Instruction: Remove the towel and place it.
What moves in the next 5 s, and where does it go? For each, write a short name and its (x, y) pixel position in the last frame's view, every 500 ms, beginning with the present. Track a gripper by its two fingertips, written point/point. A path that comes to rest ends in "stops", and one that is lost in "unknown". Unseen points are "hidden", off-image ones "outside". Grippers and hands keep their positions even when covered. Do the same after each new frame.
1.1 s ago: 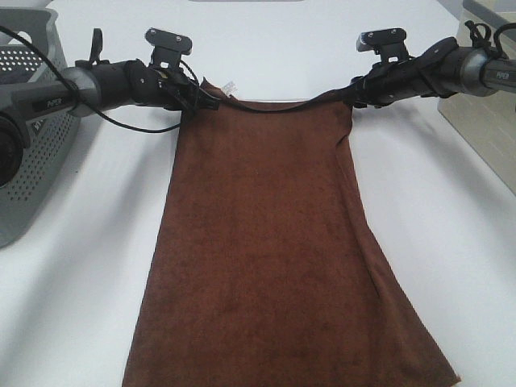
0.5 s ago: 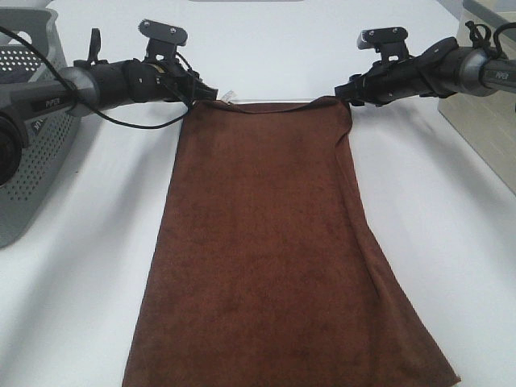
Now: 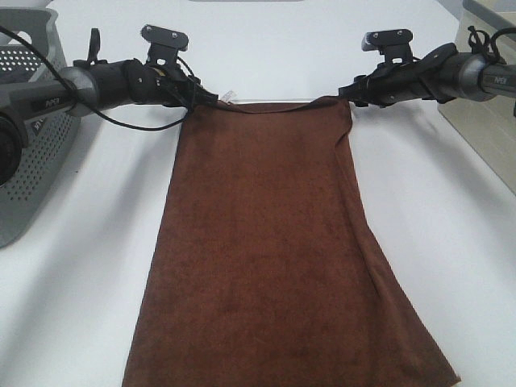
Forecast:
left gripper: (214, 103)/(218, 97) (214, 103)/(218, 97) (215, 107)/(218, 101) (198, 69)/(203, 60) outside outside outside outside outside outside outside
right gripper: (339, 90)/(342, 97) (340, 88)/(343, 96) (335, 91)/(340, 100) (359, 57)/(393, 57) outside outside outside outside outside outside outside

